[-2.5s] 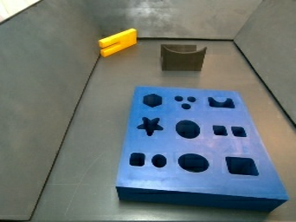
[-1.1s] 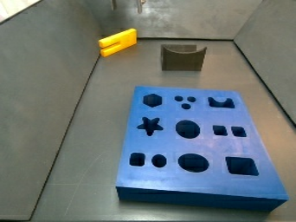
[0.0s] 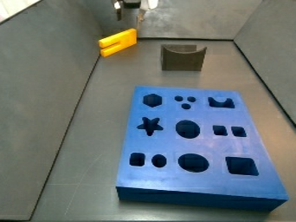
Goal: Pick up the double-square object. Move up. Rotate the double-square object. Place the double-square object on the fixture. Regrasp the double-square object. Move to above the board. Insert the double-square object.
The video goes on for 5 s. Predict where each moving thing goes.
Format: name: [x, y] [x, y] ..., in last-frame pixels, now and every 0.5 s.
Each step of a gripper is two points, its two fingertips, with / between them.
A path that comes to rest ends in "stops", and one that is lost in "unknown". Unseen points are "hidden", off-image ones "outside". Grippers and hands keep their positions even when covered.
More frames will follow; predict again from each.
yellow double-square peg: [118, 43] [118, 43] [118, 43] [118, 43] [117, 42] [118, 41] [118, 38] [118, 34] [118, 32] [115, 32] [112, 35]
gripper: [139, 28]/[121, 21] [140, 33]/[124, 25] [138, 35]/[123, 27] [133, 37]/[118, 29] [134, 40]/[119, 32] [131, 38]/[124, 34] [132, 36]/[125, 33] [134, 34]/[127, 30] [133, 25]/[126, 22] [131, 25]/[123, 22] [129, 31]/[121, 27]

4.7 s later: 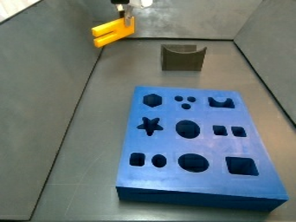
yellow double-square peg: [114, 32] [111, 38] [109, 35] [109, 32] [110, 30] [113, 29] [116, 28] [120, 27] [122, 28] [123, 30] [124, 37]
gripper: [130, 27]/[122, 24] [128, 32]/[120, 29] [127, 33]/[122, 28] [125, 33]/[124, 28] [123, 33]/[126, 28] [121, 32]/[127, 28] [119, 32]/[129, 29] [119, 31]/[130, 30] [118, 30]/[130, 30] [118, 33]/[130, 34] [118, 42]/[130, 42]

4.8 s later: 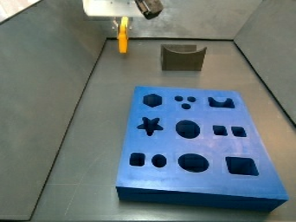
yellow double-square peg: [123, 35] [124, 41] [124, 44] stops
gripper: [118, 39]/[130, 39] [119, 46]/[130, 46] [119, 47]/[130, 47] [114, 48]/[135, 48] [112, 40]/[137, 40] [111, 28]/[137, 28] [110, 27]/[136, 25] [111, 30]/[134, 24] [114, 31]/[130, 23] [118, 32]/[127, 22] [123, 33]/[122, 22]

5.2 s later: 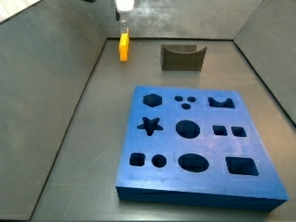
gripper: [125, 33]/[120, 22] [130, 32]/[116, 23] [133, 31]/[113, 24] [135, 29]/[110, 25] [136, 28]/[110, 26] [136, 36]/[110, 34] [136, 44]/[111, 42] [136, 49]/[111, 47] [136, 52]/[112, 51] [136, 54]/[112, 53] [136, 56]/[112, 54]

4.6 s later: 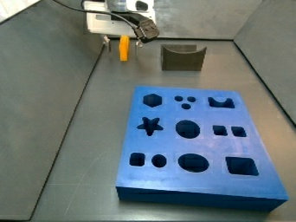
yellow double-square peg: [124, 44] [124, 44] [124, 44] [124, 44] [124, 44] [123, 43] [123, 35] [123, 27] [123, 18] [121, 9] [119, 1]
gripper: [136, 55]/[112, 53] [136, 56]/[112, 54] [136, 56]/[112, 55] [136, 56]/[112, 55] [136, 56]/[112, 55] [130, 56]/[119, 55] [130, 48]/[118, 47] [130, 39]/[118, 38] [129, 30]/[118, 29] [129, 17]/[116, 16] [128, 4]/[115, 4]

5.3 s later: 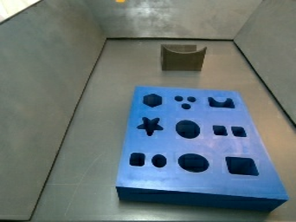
yellow double-square peg: [120, 0] hidden hidden hidden [150, 2] [156, 8] [159, 15] [165, 18] [172, 17] [175, 22] [175, 30]
gripper: outside outside outside outside [160, 3]/[145, 4] [166, 7]/[151, 8] [172, 8]/[156, 8] [178, 8]/[162, 7] [185, 8]/[170, 8] [189, 11]/[173, 11] [189, 31]/[175, 30]

